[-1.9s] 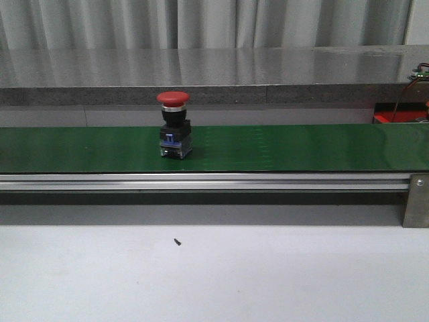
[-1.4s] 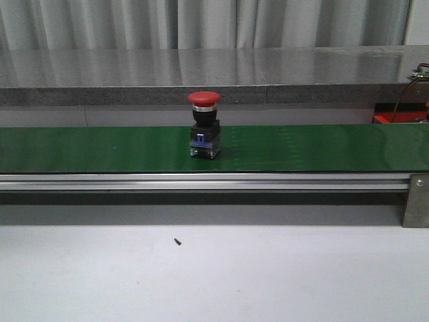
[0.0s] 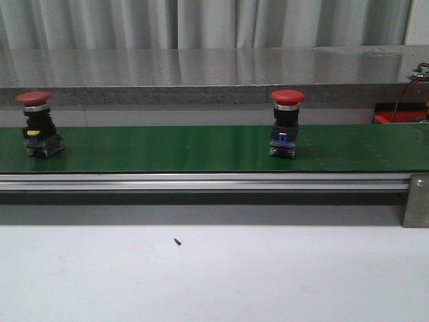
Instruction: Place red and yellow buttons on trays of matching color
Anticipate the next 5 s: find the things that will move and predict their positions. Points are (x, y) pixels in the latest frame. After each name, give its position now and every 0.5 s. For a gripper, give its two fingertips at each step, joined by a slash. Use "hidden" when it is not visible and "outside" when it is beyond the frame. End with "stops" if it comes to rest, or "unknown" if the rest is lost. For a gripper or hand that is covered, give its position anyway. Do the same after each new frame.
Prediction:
red button with blue base: (286, 124) (317, 124) hidden hidden hidden hidden hidden hidden hidden hidden hidden
red button with yellow tab: (40, 125) (68, 124) (97, 124) (126, 124) (155, 123) (184, 123) (212, 123) (241, 123) (271, 122) (300, 115) (326, 99)
robot's right gripper: outside (365, 82)/(408, 84) (335, 103)/(373, 105) (368, 82)/(390, 82) outside outside outside outside outside (354, 82)/(384, 83) (324, 100)/(353, 99)

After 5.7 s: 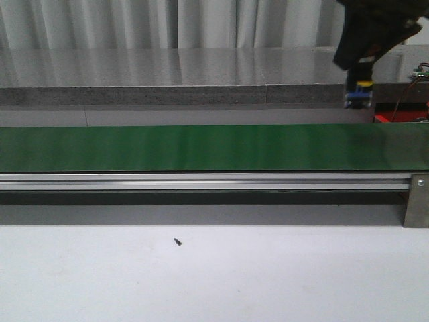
robot's right gripper: (345, 65)/(364, 65) outside outside outside outside outside outside outside outside stops

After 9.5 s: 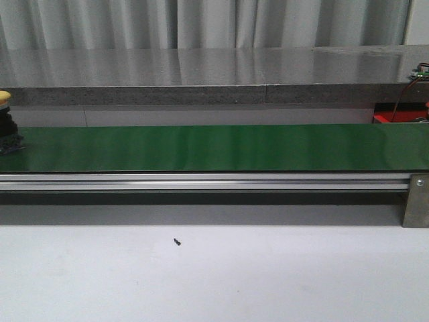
yellow button with ribbed neck: (6, 123) (28, 123) (54, 122) (82, 122) (107, 122) (135, 121) (162, 121) (190, 121) (217, 121) (244, 121) (271, 121)

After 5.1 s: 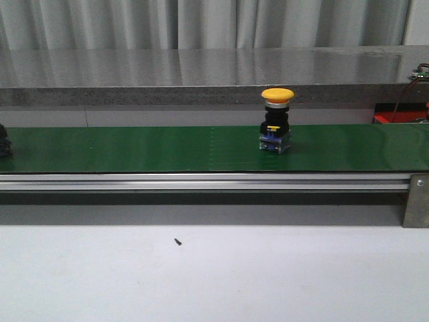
yellow button with ribbed neck: (276, 121) (305, 120) (335, 120) (364, 120) (391, 119) hidden hidden hidden hidden hidden hidden
yellow button with square body: (3, 139) (15, 127) (42, 127) (70, 127) (99, 126) (128, 126) (158, 126) (186, 126) (213, 126) (242, 125) (273, 125)
robot's right gripper: outside outside outside (410, 78)/outside (383, 101)/(423, 104) (394, 103)/(417, 105) outside outside outside outside (422, 78)/outside

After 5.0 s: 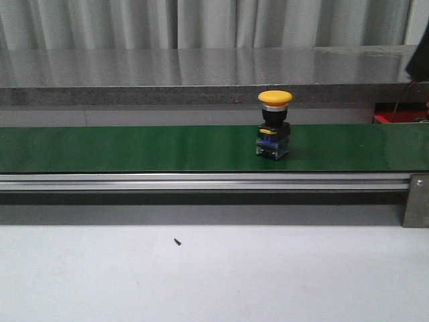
yellow button with square body: (273, 125) (306, 125) (332, 125) (349, 125) hidden hidden hidden hidden hidden hidden hidden
robot's right gripper: (422, 78)/outside (342, 100)/(370, 97) (326, 112)/(352, 110) (370, 82)/(390, 81) outside outside outside outside outside outside outside

